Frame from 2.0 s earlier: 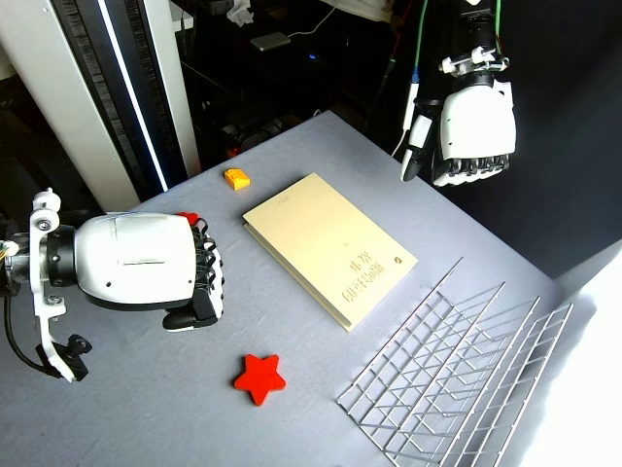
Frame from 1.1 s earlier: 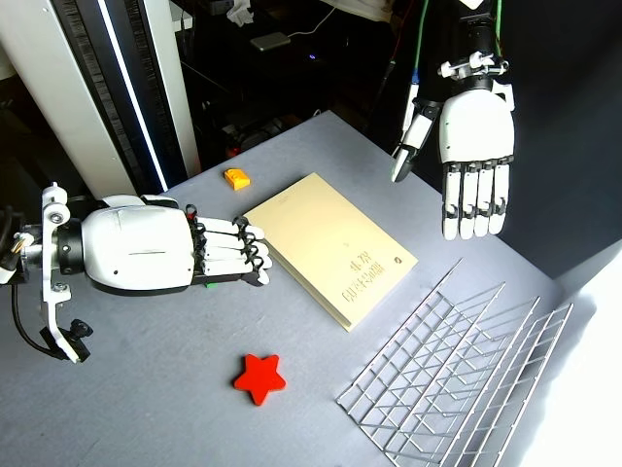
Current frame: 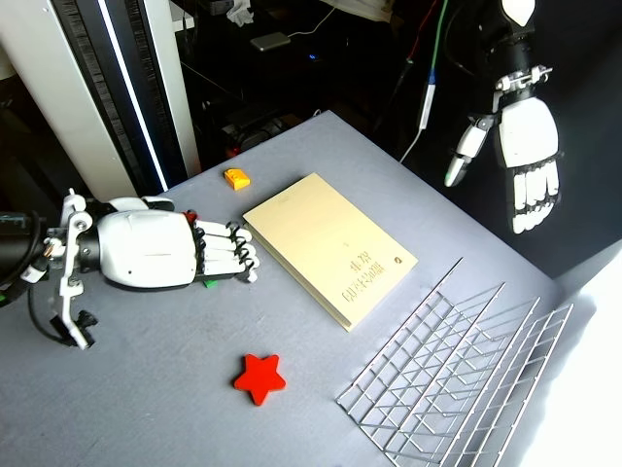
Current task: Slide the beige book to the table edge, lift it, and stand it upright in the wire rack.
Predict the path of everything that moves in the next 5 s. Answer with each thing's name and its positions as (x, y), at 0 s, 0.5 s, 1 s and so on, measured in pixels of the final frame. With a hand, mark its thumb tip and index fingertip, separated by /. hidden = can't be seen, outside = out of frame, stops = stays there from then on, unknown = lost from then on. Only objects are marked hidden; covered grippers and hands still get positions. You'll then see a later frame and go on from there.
beige book: (330, 249) (330, 249) (330, 249) (330, 249) (330, 249) (330, 249) (330, 249) (335, 245) (345, 236) (356, 227) (361, 222)
left robot hand: (172, 205)/(250, 236) (174, 205)/(250, 235) (176, 204)/(251, 234) (178, 201)/(250, 231) (179, 212)/(250, 239) (191, 227)/(261, 253) (204, 241)/(273, 266) (218, 246)/(286, 270) (237, 236)/(302, 258) (255, 226)/(318, 247) (260, 216)/(322, 235)
right robot hand: (449, 184)/(518, 231) (462, 186)/(532, 226) (474, 189)/(545, 222) (483, 187)/(549, 210) (469, 183)/(523, 199) (472, 184)/(519, 201) (474, 186)/(515, 202) (475, 187)/(513, 202) stops

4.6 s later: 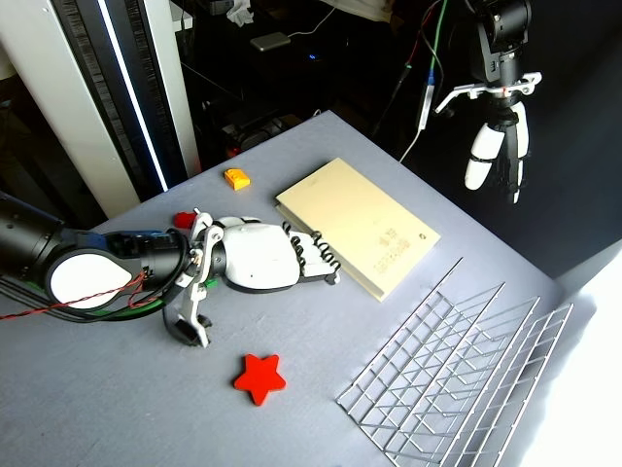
beige book: (358, 226) (362, 221) (366, 217) (366, 216) (372, 213) (377, 210) (382, 208) (387, 205) stops
left robot hand: (259, 224)/(322, 244) (260, 214)/(322, 233) (262, 204)/(322, 222) (261, 201)/(321, 220) (270, 200)/(327, 216) (276, 203)/(334, 218) (282, 207)/(340, 222) (289, 211)/(347, 226) (284, 207)/(343, 219) (290, 198)/(350, 210) (310, 163)/(378, 175)

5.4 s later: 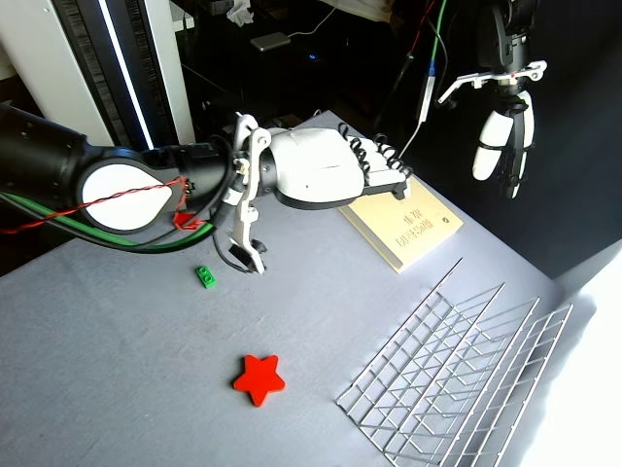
left robot hand: (296, 135)/(381, 148) (282, 126)/(369, 138) (266, 149)/(334, 165) (238, 169)/(293, 184) (215, 183)/(262, 198) (222, 189)/(272, 206) (229, 195)/(283, 214) (240, 198)/(293, 218) (257, 203)/(311, 224) (277, 200)/(330, 221) (290, 197)/(342, 216)

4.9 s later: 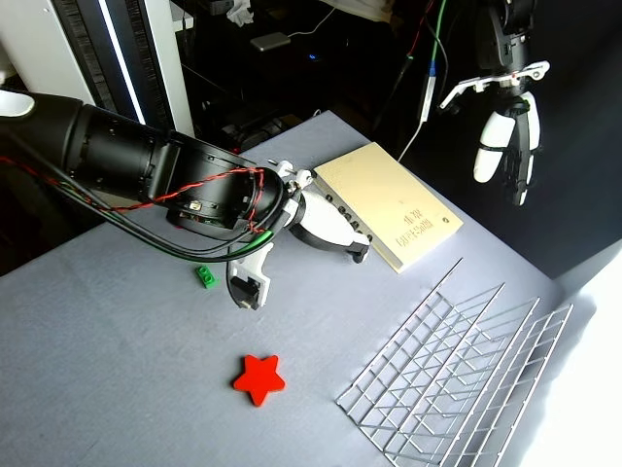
beige book: (387, 205) (387, 205) (389, 203) (392, 200) (394, 198) (397, 196) (400, 193) (404, 189) (408, 184) (412, 180) (413, 179)
left robot hand: (289, 197)/(341, 216) (300, 198)/(353, 218) (310, 196)/(362, 215) (319, 194)/(371, 213) (327, 193)/(378, 212) (333, 190)/(384, 210) (337, 186)/(387, 205) (339, 179)/(388, 199) (339, 168)/(387, 188) (339, 157)/(385, 177) (339, 155)/(385, 175)
right robot hand: (480, 180)/(517, 204) (479, 180)/(517, 205) (477, 183)/(516, 207) (476, 185)/(515, 210) (473, 187)/(512, 213) (473, 188)/(512, 214) (471, 190)/(511, 216) (469, 192)/(509, 219) (468, 194)/(507, 220) (467, 192)/(513, 219) (471, 188)/(522, 216)

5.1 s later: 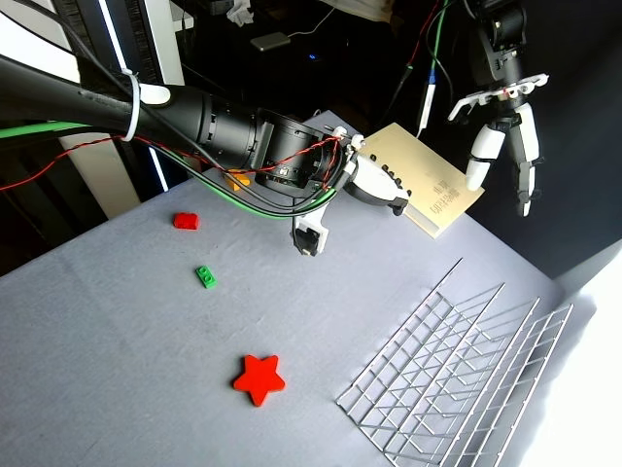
beige book: (413, 179) (413, 179) (413, 179) (413, 179) (413, 179) (413, 179) (411, 180) (408, 181) (410, 179) (416, 183) (431, 188)
left robot hand: (339, 156)/(385, 175) (315, 174)/(368, 196) (291, 181)/(354, 204) (275, 186)/(343, 212) (257, 185)/(332, 214) (245, 176)/(325, 206) (244, 167)/(326, 196) (244, 164)/(327, 193) (240, 155)/(321, 183) (238, 147)/(318, 175) (229, 148)/(311, 174)
right robot hand: (471, 188)/(523, 215) (467, 185)/(521, 209) (460, 181)/(508, 199) (453, 179)/(491, 195) (447, 180)/(478, 193) (441, 184)/(469, 194) (437, 185)/(462, 193) (431, 179)/(451, 192) (431, 177)/(451, 190) (438, 182)/(459, 194) (455, 186)/(473, 197)

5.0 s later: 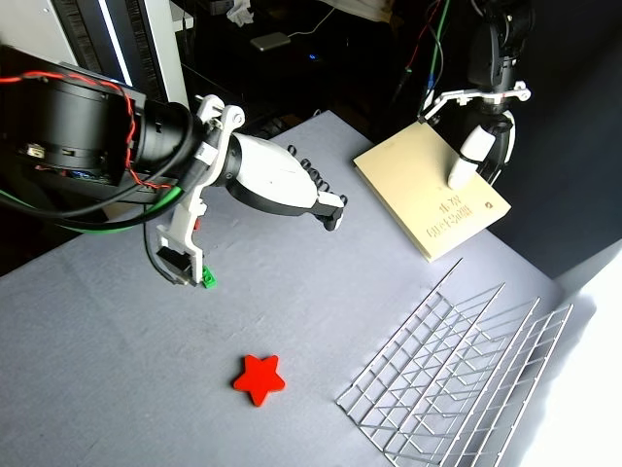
beige book: (431, 188) (458, 187) (499, 185) (535, 186) (573, 171) (587, 164) (586, 162) (590, 161) (596, 156) (599, 142) (569, 134)
left robot hand: (229, 148)/(311, 174) (191, 162)/(278, 193) (187, 156)/(281, 188) (185, 155)/(285, 191) (197, 149)/(293, 185) (200, 147)/(296, 183) (199, 148)/(294, 184) (195, 147)/(291, 183) (191, 140)/(285, 170) (188, 122)/(277, 141) (183, 100)/(269, 115)
right robot hand: (455, 186)/(473, 197) (484, 177)/(496, 190) (526, 165)/(527, 179) (563, 156)/(558, 173) (605, 134)/(600, 161) (620, 120)/(619, 153) (620, 112)/(620, 148) (620, 105)/(620, 143) (620, 84)/(620, 124) (620, 41)/(620, 88) (583, 31)/(614, 75)

